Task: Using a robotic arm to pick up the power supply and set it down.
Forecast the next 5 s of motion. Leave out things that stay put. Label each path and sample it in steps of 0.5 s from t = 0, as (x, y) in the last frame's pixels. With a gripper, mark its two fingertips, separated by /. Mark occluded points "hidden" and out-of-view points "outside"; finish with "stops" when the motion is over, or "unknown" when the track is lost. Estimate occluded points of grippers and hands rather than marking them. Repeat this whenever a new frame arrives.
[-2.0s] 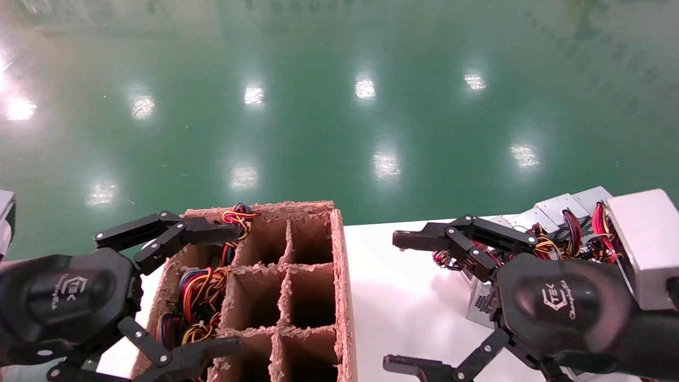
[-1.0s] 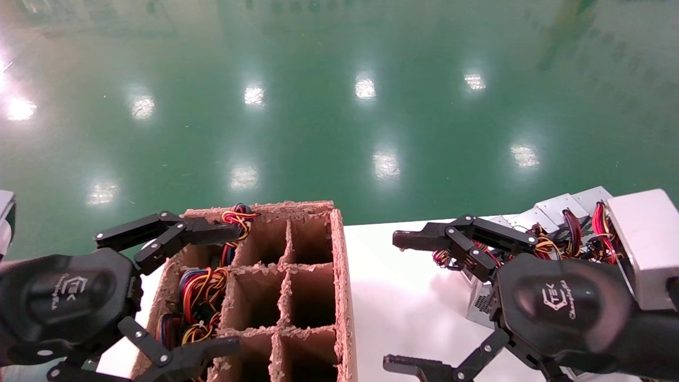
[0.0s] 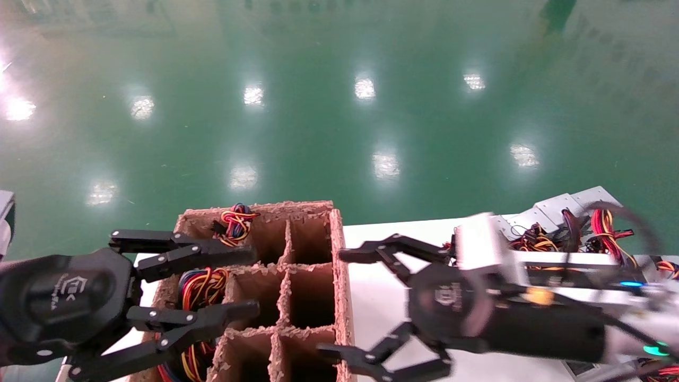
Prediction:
grey power supply with coloured cables: (203, 303) (203, 303) (203, 303) (203, 303) (203, 303) (203, 303) (200, 299) (194, 268) (186, 207) (241, 124) (387, 168)
robot's left gripper: (254, 313)/(251, 254) (258, 290)/(258, 272) (259, 284)/(258, 278) stops
robot's right gripper: (323, 348)/(336, 272) (235, 330)/(251, 264) (196, 326)/(210, 264) (187, 336)/(198, 279) (189, 326)/(196, 290) (189, 309)/(191, 296) (177, 296)/(178, 292) (158, 244)/(159, 241) (154, 139)/(156, 136) (248, 13)/(250, 11) (441, 66)/(442, 64)

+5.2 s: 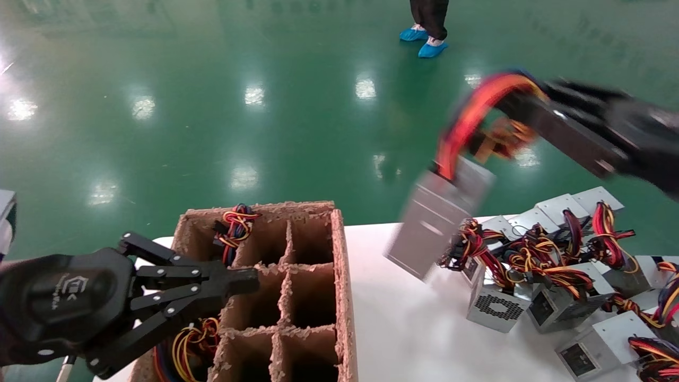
grey power supply with coloured cables: (450, 199) (503, 267) (521, 294) (539, 321) (547, 334) (543, 331) (540, 336) (537, 342) stops
robot's left gripper: (259, 284)/(258, 278) (259, 284)/(258, 278) (259, 284)/(258, 278) (259, 284)/(258, 278) (259, 284)/(258, 278) (259, 284)/(258, 278) (259, 284)/(258, 278) (259, 284)/(258, 278) (259, 284)/(258, 278) (259, 285)/(258, 276) (257, 300)/(255, 263)
robot's right gripper: (498, 114)/(499, 112) (562, 217)/(563, 216) (585, 299)/(586, 298) (610, 313)/(611, 313) (586, 298)/(587, 298) (577, 290)/(580, 289) (573, 292)/(584, 286) (551, 276)/(574, 258) (497, 262)/(520, 223) (454, 282)/(470, 218) (424, 328)/(431, 239)

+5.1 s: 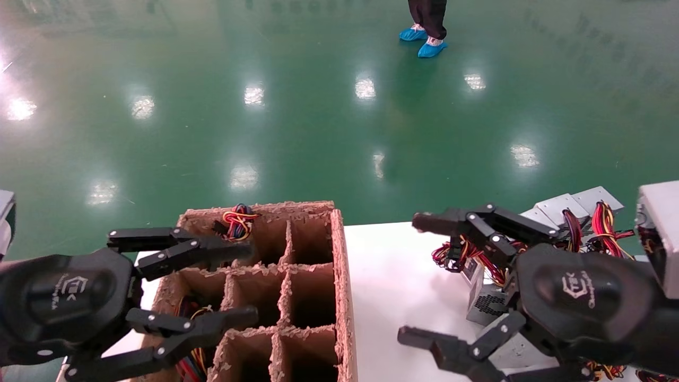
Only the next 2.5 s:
robot's left gripper: (256, 305)/(254, 259) (246, 331)/(244, 242) (238, 344)/(237, 235) stops
robot's right gripper: (419, 337)/(425, 244) (406, 362)/(408, 262) stops

